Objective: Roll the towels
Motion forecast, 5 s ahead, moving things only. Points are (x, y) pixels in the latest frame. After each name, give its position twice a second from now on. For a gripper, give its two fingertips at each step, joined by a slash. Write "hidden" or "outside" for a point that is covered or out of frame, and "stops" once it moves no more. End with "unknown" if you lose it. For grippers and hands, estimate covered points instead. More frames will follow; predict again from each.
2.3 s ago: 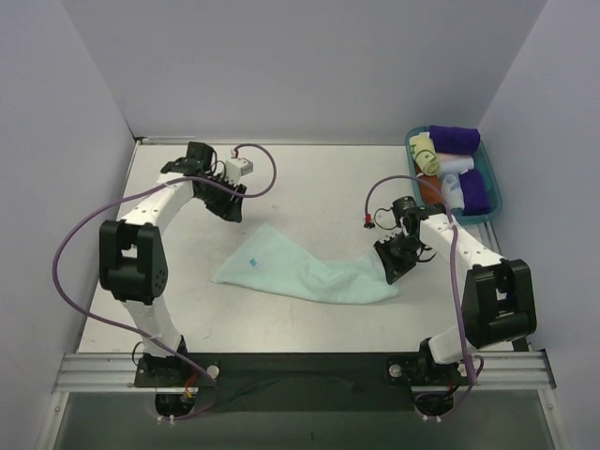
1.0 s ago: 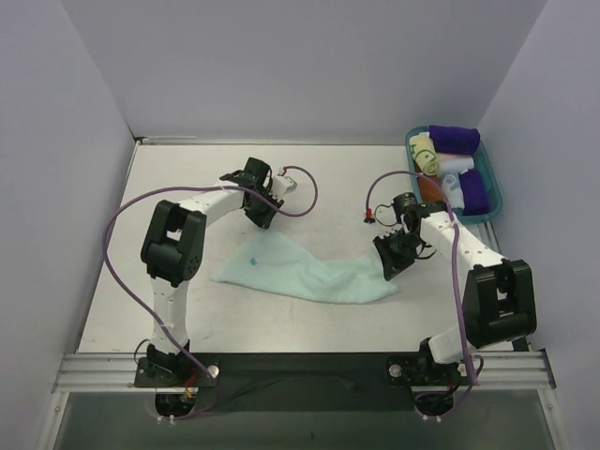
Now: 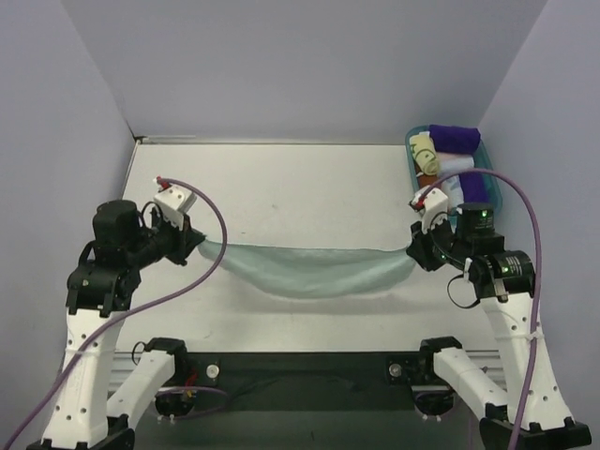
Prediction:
mint green towel: (307, 268) (305, 272) (303, 251) (303, 251) (303, 251) (297, 253) (288, 257) stops
robot's left gripper: (204, 235)/(204, 235) (217, 234)/(217, 234) (218, 211)/(226, 213) (218, 241)/(218, 241) (223, 277)/(223, 277) (218, 280)/(218, 280) (202, 280)/(202, 280) (203, 231)/(213, 238) (211, 216)/(220, 220) stops
robot's right gripper: (407, 250)/(410, 248) (385, 233)/(388, 232) (367, 213)/(385, 208) (385, 231)/(390, 228) (382, 271)/(384, 270) (383, 279)/(385, 277) (370, 289)/(372, 288) (370, 235)/(383, 229) (366, 228)/(377, 224) (364, 225)/(372, 222) (367, 225)/(369, 224)

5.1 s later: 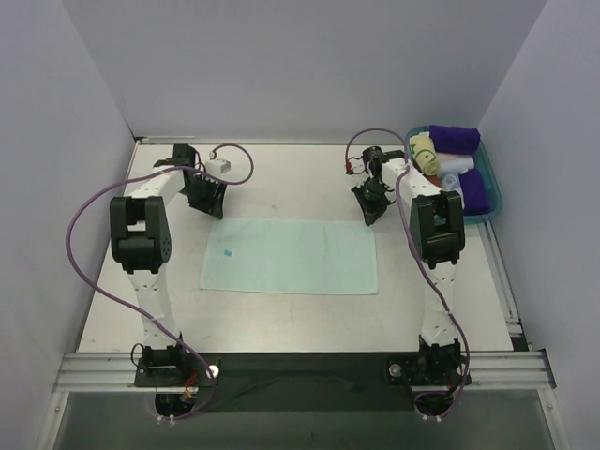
mint green towel: (290, 257) (290, 254) (291, 250) (290, 250) (287, 261) (287, 265) stops
robot's left gripper: (212, 213)/(222, 217) (218, 216)/(220, 216) (215, 204)/(215, 204) (210, 212)/(210, 212) (201, 242)/(201, 242) (204, 263)/(204, 263) (199, 249)/(199, 249) (202, 277)/(202, 277) (202, 276)/(202, 276) (199, 263)/(199, 263) (196, 271)/(201, 275)
robot's right gripper: (367, 225)/(369, 224) (367, 224)/(369, 224) (369, 213)/(371, 212) (373, 217)/(375, 216) (370, 245)/(372, 244) (368, 257)/(371, 256) (370, 245)/(373, 244) (371, 271)/(373, 269) (369, 269)/(371, 268) (368, 269)/(370, 267) (365, 281)/(376, 273)

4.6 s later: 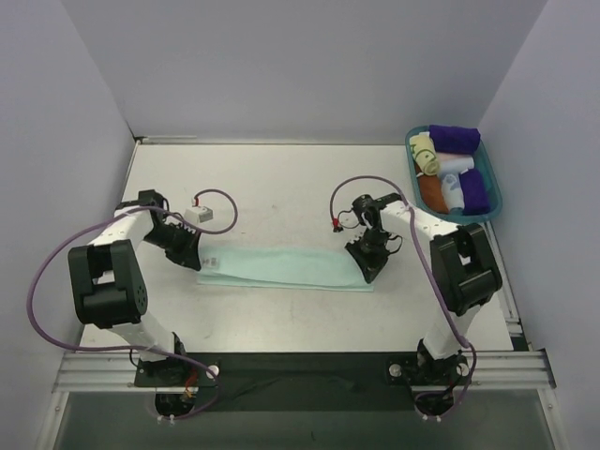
mint green towel: (285, 268) (287, 269) (288, 269) (292, 266) (292, 263) (292, 260) (297, 258) (307, 256) (292, 258) (286, 258) (285, 258)
robot's left gripper: (200, 268)/(200, 268) (195, 262)/(200, 267) (216, 248)/(218, 249) (215, 251)/(215, 251) (207, 230)/(217, 235) (205, 230)/(218, 236) (205, 230)/(218, 236) (205, 230)/(219, 235) (204, 229)/(222, 236) stops
robot's right gripper: (368, 281)/(370, 280) (362, 268)/(375, 259) (361, 261)/(365, 259) (365, 254)/(370, 252) (370, 238)/(382, 233) (372, 254)/(385, 253) (367, 260)/(373, 259) (386, 250)/(389, 250) (341, 236)/(344, 236) (312, 243)/(315, 243) (305, 249)/(307, 249)

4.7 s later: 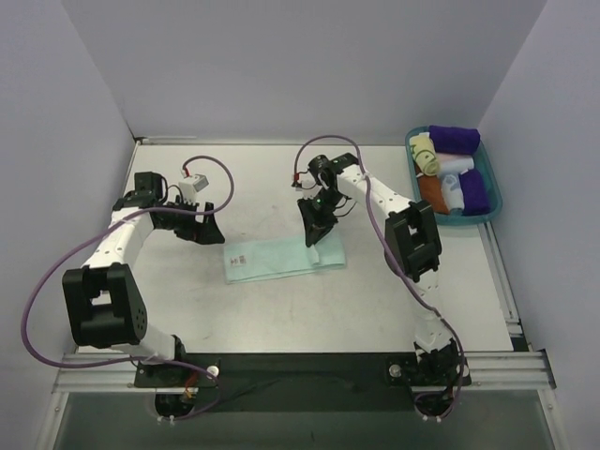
robot's left gripper: (205, 232)/(224, 239) (206, 234)/(224, 240) (226, 252)/(237, 258) (238, 264)/(243, 265) (260, 212)/(270, 218) (254, 233)/(264, 236) (269, 217)/(277, 219) (250, 221)/(260, 244) (284, 291)/(279, 309) (291, 291)/(287, 302) (293, 311)/(293, 311)
robot's right gripper: (308, 245)/(310, 244) (304, 249)/(306, 249) (310, 234)/(318, 233) (328, 248)/(330, 247) (316, 275)/(322, 274) (328, 266)/(334, 266) (309, 291)/(316, 291) (311, 247)/(318, 247) (296, 271)/(301, 272) (296, 271)/(300, 272) (296, 284)/(301, 285)

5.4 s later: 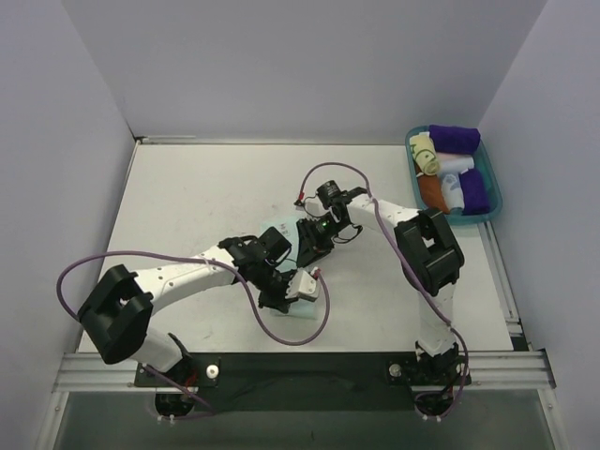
mint green towel: (291, 265) (289, 263) (287, 261) (290, 258) (292, 255) stops
robot's left gripper: (288, 311)/(288, 311) (286, 282)/(286, 282) (279, 277)/(279, 277) (284, 269)/(284, 269) (287, 269)/(287, 270) (288, 264)/(289, 266) (287, 260)/(288, 268) (260, 251)/(262, 264) (289, 277)/(284, 296) (291, 285)/(291, 285) (284, 290)/(284, 290)
robot's right gripper: (297, 266)/(302, 266) (294, 275)/(299, 274) (301, 263)/(309, 263) (305, 250)/(314, 252) (306, 253)/(314, 255) (302, 260)/(308, 262) (301, 271)/(306, 274) (303, 271)/(308, 274) (303, 272)/(308, 274) (304, 272)/(308, 274) (339, 242)/(347, 241)

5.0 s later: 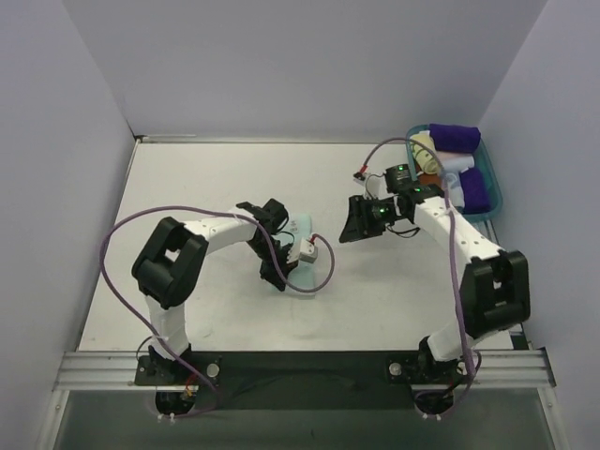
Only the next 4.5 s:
mint green towel: (294, 256) (292, 256) (288, 258) (284, 261) (281, 263) (284, 267) (284, 268) (286, 268) stops
robot's left gripper: (284, 290)/(284, 290) (285, 288)/(285, 288) (284, 288)/(284, 288) (276, 286)/(276, 286) (247, 257)/(247, 258) (221, 256)/(224, 265) (268, 288)/(262, 308) (277, 290)/(276, 294) (277, 293)/(276, 296) (279, 288)/(279, 289)
robot's right gripper: (339, 242)/(348, 241) (339, 290)/(346, 274) (303, 300)/(304, 277) (294, 289)/(294, 284) (292, 298)/(293, 296) (288, 302)/(289, 301) (288, 299)/(289, 300) (290, 296)/(291, 296) (304, 258)/(312, 257) (341, 257)/(351, 245)

